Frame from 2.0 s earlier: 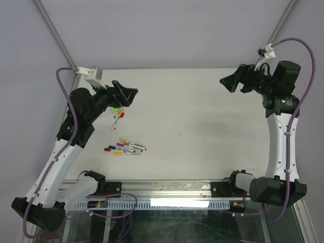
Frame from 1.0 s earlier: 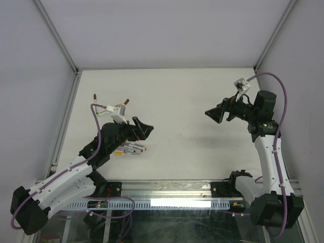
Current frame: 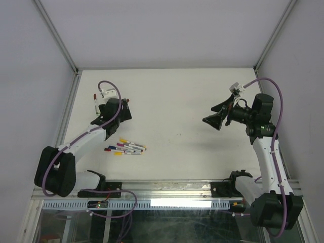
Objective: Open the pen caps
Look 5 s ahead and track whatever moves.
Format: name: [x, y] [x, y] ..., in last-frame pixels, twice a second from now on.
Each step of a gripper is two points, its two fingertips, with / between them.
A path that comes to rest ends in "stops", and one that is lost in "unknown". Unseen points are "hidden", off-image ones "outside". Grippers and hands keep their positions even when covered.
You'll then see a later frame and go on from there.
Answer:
white pen body with red tip: hidden [118, 122] [118, 122] [118, 122] [118, 122] [118, 122] [118, 122] [121, 122] [127, 122] [144, 123] [166, 126]
red pen cap: hidden hidden hidden hidden hidden hidden hidden hidden hidden [150, 115] [168, 117]
robot's left gripper: [112, 116]/[126, 112] [116, 118]/[123, 117] [117, 119]/[122, 119] [118, 120]/[122, 120] [118, 120]/[122, 120] [115, 117]/[121, 117] [117, 121]/[121, 121] [121, 122]/[124, 122] [124, 122]/[126, 122] [140, 122]/[141, 122] [168, 126]/[168, 126]
robot's right gripper: [203, 119]/[210, 109] [203, 119]/[211, 109] [203, 119]/[211, 109] [203, 119]/[211, 109] [203, 119]/[211, 109] [203, 118]/[211, 109] [203, 118]/[210, 109] [203, 118]/[211, 109] [203, 118]/[211, 109] [194, 126]/[199, 119] [185, 128]/[191, 127]

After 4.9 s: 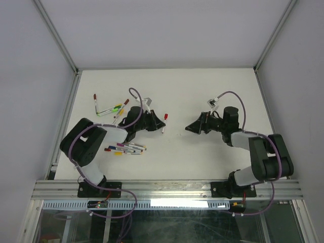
white pen body with red tip: [164, 125] [178, 130] [183, 134] [185, 134] [185, 132] [185, 130] [184, 130] [181, 130] [178, 129] [178, 125] [182, 125]
red pen cap: [166, 116] [180, 121] [184, 124] [185, 124] [184, 122] [185, 121] [183, 120] [179, 120] [176, 120] [175, 115] [179, 115]
robot's left gripper: [164, 124]/[165, 124] [180, 130]/[180, 130] [185, 134]/[185, 134] [186, 133]/[186, 133] [185, 135]/[187, 134] [188, 137]/[188, 137] [187, 137]/[188, 137] [184, 137]/[185, 137] [181, 137]/[182, 136] [170, 135]/[173, 138] [151, 123]/[158, 131]
robot's right gripper: [185, 127]/[192, 126] [182, 128]/[187, 129] [183, 126]/[185, 127] [184, 127]/[184, 127] [183, 125]/[183, 125] [183, 122]/[184, 122] [179, 125]/[180, 125] [176, 129]/[177, 129] [175, 129]/[175, 129] [175, 125]/[175, 125] [180, 125]/[180, 125]

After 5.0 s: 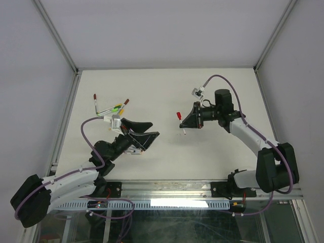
white pen body with red tip: [182, 125] [184, 125] [184, 125] [185, 126] [185, 126] [185, 127] [184, 127] [197, 118] [221, 115] [230, 126] [231, 132]
red pen cap: [179, 115] [181, 115] [181, 116] [181, 116] [182, 117] [178, 111] [167, 91] [161, 82] [174, 97] [193, 102] [205, 107]
robot's left gripper: [152, 123]/[158, 131] [156, 125]/[163, 129] [160, 120]/[167, 122] [173, 114]/[179, 114] [182, 113]/[185, 114] [185, 113]/[186, 114] [173, 91]/[174, 92] [160, 75]/[161, 74] [177, 96]/[178, 96] [195, 99]/[196, 98] [207, 104]/[208, 104]
robot's right gripper: [180, 125]/[180, 125] [182, 125]/[182, 125] [182, 126]/[182, 126] [182, 126]/[182, 126] [182, 127]/[182, 127] [182, 127]/[182, 127] [178, 122]/[178, 122] [195, 116]/[195, 116] [220, 118]/[220, 118] [233, 124]/[234, 124] [229, 132]/[230, 132]

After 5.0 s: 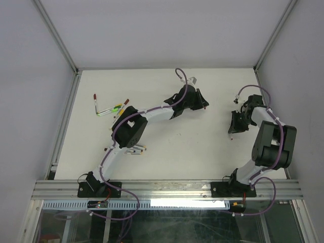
white pen body with red tip: [231, 132] [227, 134] [223, 134] [224, 134] stops
red pen cap: [205, 107] [207, 107] [205, 110] [205, 109] [211, 105] [217, 113] hidden hidden hidden hidden hidden
robot's left gripper: [207, 104]/[208, 104] [209, 105]/[211, 105] [207, 108]/[209, 107] [207, 107]/[208, 107] [213, 103]/[214, 103] [219, 112]/[221, 111] [222, 113]/[224, 113] [220, 112]/[222, 112] stops
robot's right gripper: [229, 132]/[230, 132] [227, 133]/[231, 134] [225, 128]/[230, 128] [222, 127]/[227, 127] [223, 127]/[228, 127] [230, 126]/[235, 127] stops

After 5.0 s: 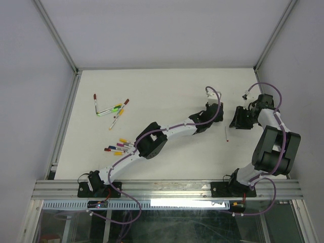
robot's left gripper: [218, 113]/[223, 113] [217, 112]/[229, 114] [210, 104]/[226, 106] [162, 101]/[176, 105] [146, 121]/[160, 124] [136, 122]/[152, 124] [133, 121]/[149, 123] [130, 120]/[146, 123] [126, 117]/[139, 119] [114, 118]/[125, 118] [114, 122]/[122, 121]
robot's right gripper: [230, 126]/[235, 127] [230, 126]/[235, 127] [229, 124]/[235, 125] [224, 116]/[229, 115] [204, 118]/[208, 112] [203, 121]/[206, 115] [204, 122]/[207, 116] stops

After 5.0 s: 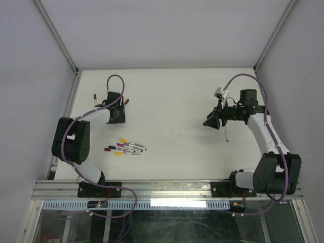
white pen with yellow cap: [117, 119] [122, 119] [135, 118] [153, 120] [164, 123] [175, 127] [182, 131] [183, 130] [184, 129] [185, 125] [186, 121]
robot's left gripper: [114, 122]/[122, 121] [122, 121]/[124, 121] [135, 120]/[137, 120] [154, 122]/[155, 122] [164, 125]/[165, 125] [175, 130]/[176, 129] [183, 132]/[183, 132] [183, 132]/[184, 132] [183, 132]/[186, 131] [171, 128]/[178, 129] [164, 125]/[167, 125]
robot's right gripper: [203, 123]/[206, 118] [203, 123]/[206, 118] [203, 123]/[206, 117] [196, 124]/[200, 122] [185, 126]/[188, 127] [183, 126]/[186, 128] [183, 124]/[185, 126] [182, 126]/[183, 127] [182, 127]/[182, 127] [186, 120]/[186, 120] [184, 117]/[184, 117]

